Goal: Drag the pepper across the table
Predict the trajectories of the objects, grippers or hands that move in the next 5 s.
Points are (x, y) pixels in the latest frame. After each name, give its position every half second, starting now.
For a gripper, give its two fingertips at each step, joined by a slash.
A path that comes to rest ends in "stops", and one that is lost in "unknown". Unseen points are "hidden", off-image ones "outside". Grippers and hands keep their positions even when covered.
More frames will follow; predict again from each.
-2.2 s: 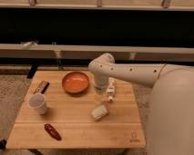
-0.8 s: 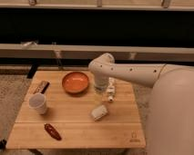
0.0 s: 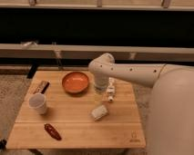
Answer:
robot's right gripper: (103, 91)/(98, 107) (103, 91)/(98, 107) (100, 93)/(95, 111) (92, 104)/(87, 125) (78, 111)/(75, 134) (69, 117)/(67, 140) (67, 121)/(64, 144) (63, 123)/(60, 147) (60, 124)/(57, 148) (61, 127)/(58, 143) (59, 134)/(59, 137)

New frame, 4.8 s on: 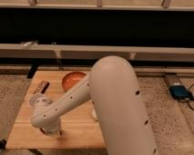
dark red pepper: (51, 131) (52, 130) (54, 128) (56, 127) (60, 124) (63, 121) (65, 120) (66, 119) stops
robot's right gripper: (60, 131)/(58, 140) (60, 133)/(59, 135) (63, 130)/(62, 132) (64, 130)/(64, 131) (67, 128)/(67, 129) (72, 123)/(71, 125) (72, 123)/(72, 125) (73, 122)/(73, 124) (74, 122)/(74, 123) (75, 118)/(73, 129) (74, 117)/(73, 129)

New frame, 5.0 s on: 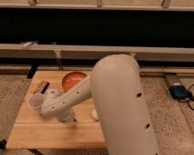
dark red pepper: (66, 119) (66, 119) (67, 118) (70, 118) (72, 118) (76, 117) (80, 117) (84, 117) (86, 116) (91, 116) (97, 115)
white rectangular sponge: (99, 112) (99, 112) (99, 112) (99, 112) (99, 112) (99, 112) (99, 112) (100, 112) (101, 111) (103, 110) (105, 109)
robot's right gripper: (74, 117)/(73, 129) (74, 120)/(73, 126) (75, 119)/(74, 125) (78, 120)/(77, 125) (81, 120)/(80, 126) (83, 120)/(82, 125) (87, 119)/(86, 125) (92, 118)/(91, 124) (94, 118)/(92, 124) (99, 118)/(98, 123) (105, 118)/(103, 123)

